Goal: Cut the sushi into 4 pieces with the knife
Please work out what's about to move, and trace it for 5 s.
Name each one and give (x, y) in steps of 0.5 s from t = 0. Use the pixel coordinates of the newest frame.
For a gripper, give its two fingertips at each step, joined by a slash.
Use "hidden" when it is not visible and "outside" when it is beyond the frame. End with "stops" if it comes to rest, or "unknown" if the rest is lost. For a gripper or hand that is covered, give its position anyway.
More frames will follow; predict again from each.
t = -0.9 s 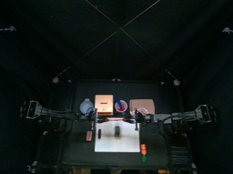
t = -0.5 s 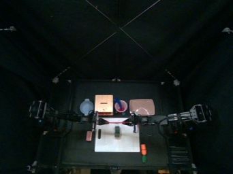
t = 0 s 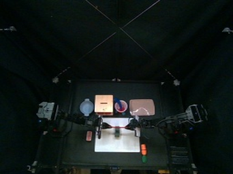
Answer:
red knife: (117, 127) (117, 128) (117, 128) (117, 128) (118, 129) (118, 130) (118, 130) stops
robot's left gripper: (110, 127)/(110, 128) (111, 127)/(111, 128) (111, 128)/(111, 129) (111, 129)/(111, 130) (111, 128)/(111, 129) (112, 125)/(112, 125) (111, 131)/(111, 132) (111, 132)/(111, 133) (111, 133)/(111, 134) (111, 131)/(111, 132) (112, 129)/(111, 130)

